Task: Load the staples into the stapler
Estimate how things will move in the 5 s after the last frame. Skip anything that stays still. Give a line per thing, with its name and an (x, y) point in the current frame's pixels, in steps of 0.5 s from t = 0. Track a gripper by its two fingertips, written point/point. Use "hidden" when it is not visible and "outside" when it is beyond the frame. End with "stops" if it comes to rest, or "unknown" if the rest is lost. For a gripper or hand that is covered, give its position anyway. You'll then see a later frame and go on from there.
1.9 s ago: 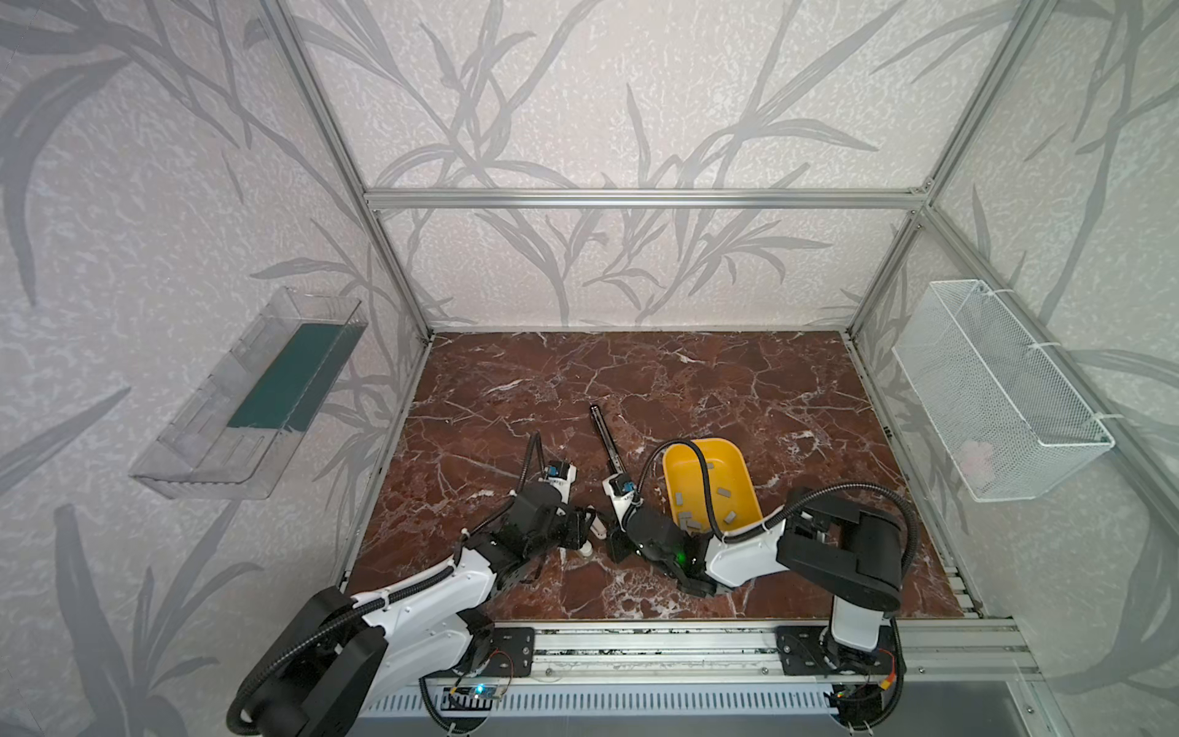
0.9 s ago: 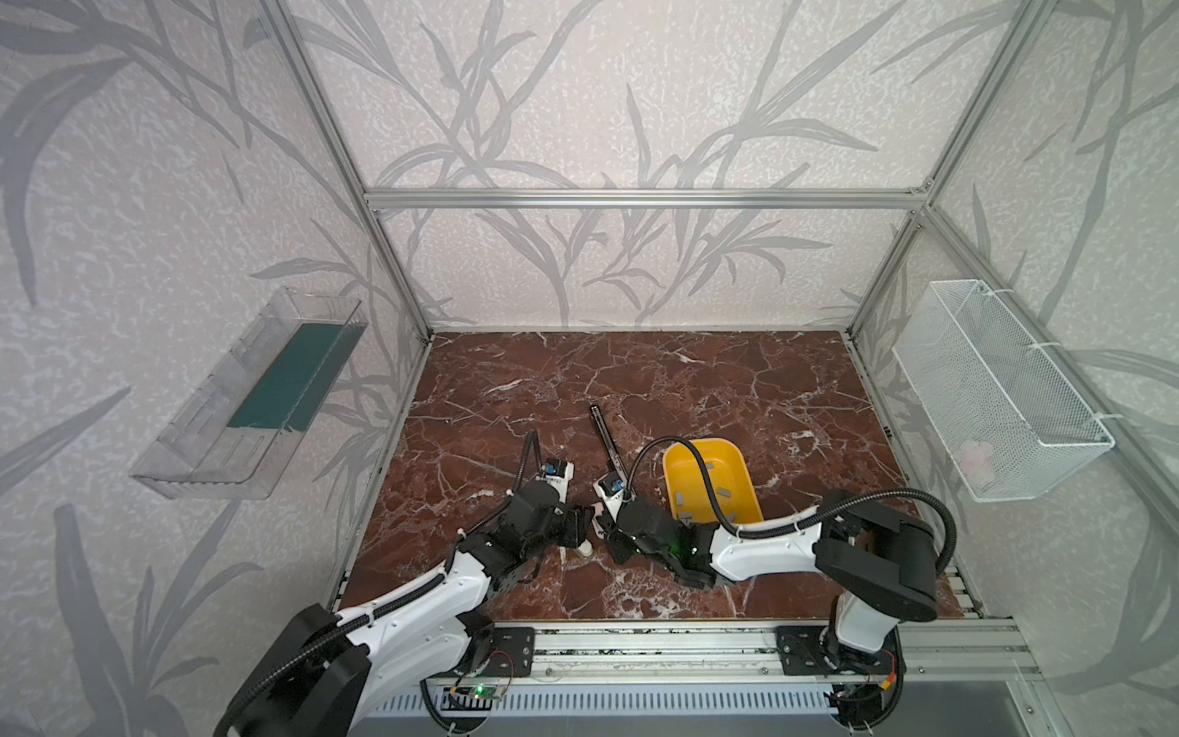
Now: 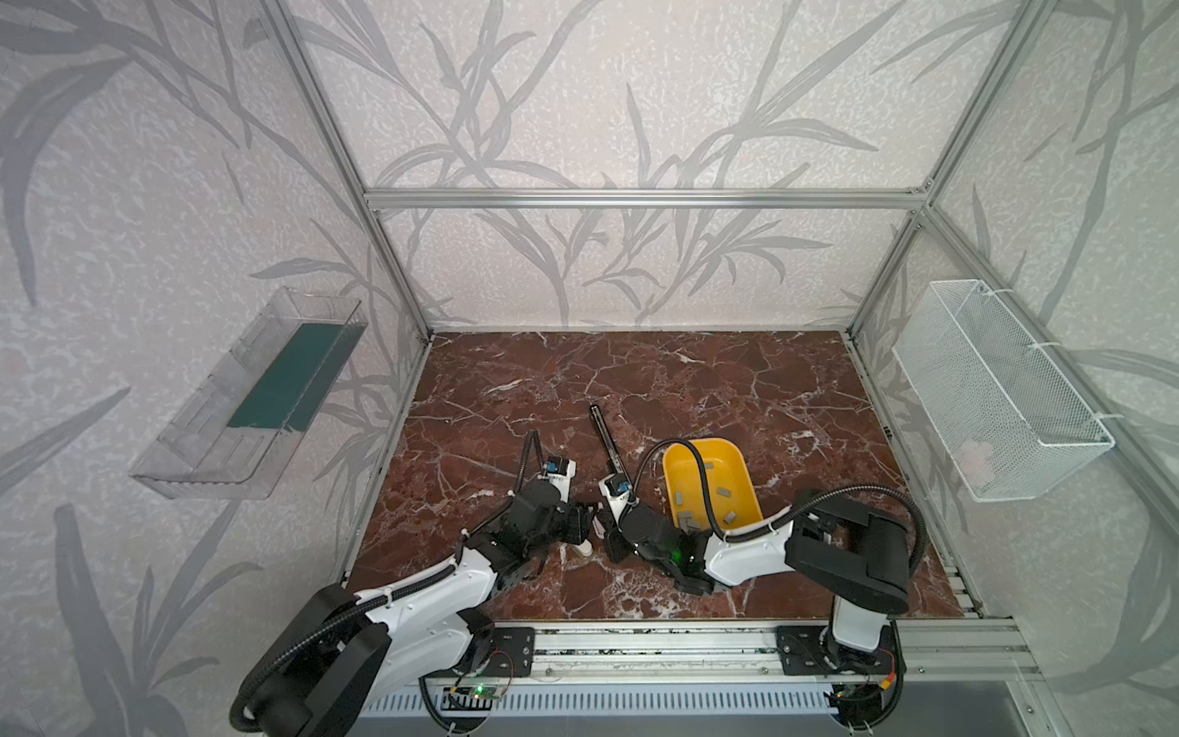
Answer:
yellow tray with staples: (711, 490) (711, 490) (711, 490) (717, 490) (726, 490) stops
robot's left gripper: (582, 504)/(600, 508) (584, 502)/(600, 505) (570, 494)/(597, 497) (553, 478)/(593, 480) (558, 471)/(598, 473) (555, 465)/(597, 465) (550, 464)/(590, 461) (552, 466)/(589, 461) (555, 463)/(591, 459) (564, 470)/(597, 463) (572, 464)/(605, 456)
robot's right gripper: (598, 519)/(600, 518) (596, 518)/(598, 517) (590, 517)/(600, 509) (628, 524)/(644, 512) (652, 531)/(678, 515) (629, 528)/(654, 511) (626, 513)/(639, 505) (630, 503)/(636, 500) (628, 501)/(634, 497) (626, 503)/(632, 500) (622, 507)/(627, 505)

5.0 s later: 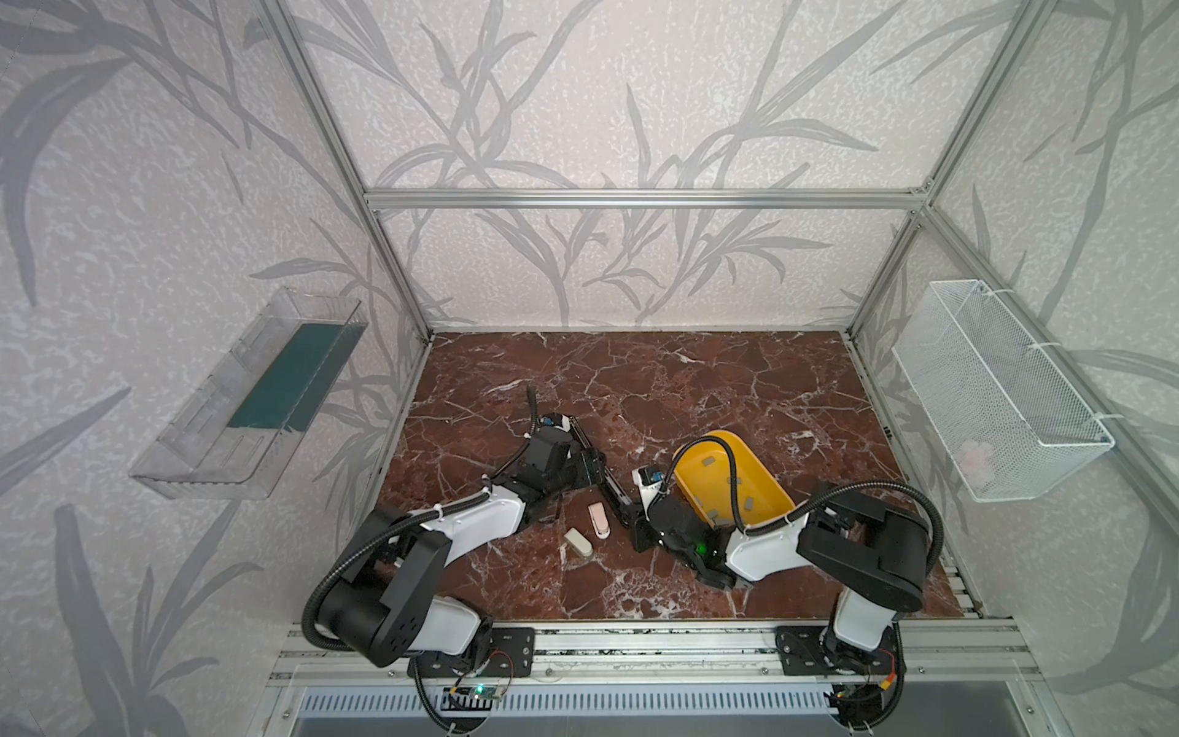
black stapler: (606, 474) (608, 475) (611, 481) (616, 490) (620, 499) stops
robot's left gripper: (572, 464)/(605, 456) (585, 448)/(609, 437) (596, 437)/(614, 429) (603, 425)/(620, 424) (613, 444)/(631, 454) (613, 468)/(641, 495) (609, 472)/(637, 505) (587, 462)/(622, 487) (591, 468)/(620, 483) (597, 477)/(622, 489) (600, 477)/(623, 489)

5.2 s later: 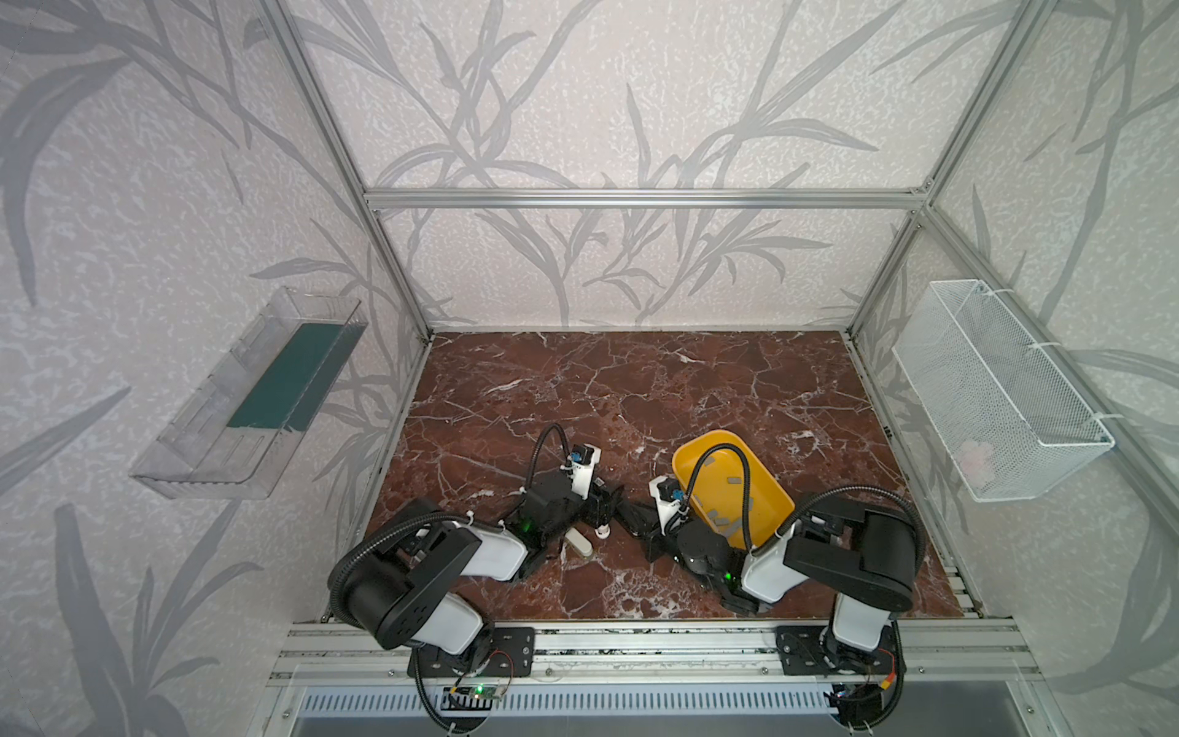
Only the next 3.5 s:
yellow tray with staples: (733, 490) (733, 490) (733, 490) (697, 502) (676, 506) stops
robot's left gripper: (600, 475)/(624, 487) (561, 432)/(601, 441) (508, 456)/(556, 454) (502, 464)/(550, 459) (491, 449)/(540, 440) (435, 451)/(483, 435) (445, 447)/(489, 434) (450, 433)/(495, 422)
robot's right gripper: (631, 509)/(637, 506) (675, 453)/(689, 450) (771, 471)/(783, 475) (733, 471)/(740, 473) (722, 462)/(760, 474) (809, 439)/(858, 454) (770, 440)/(814, 442) (765, 425)/(809, 424)

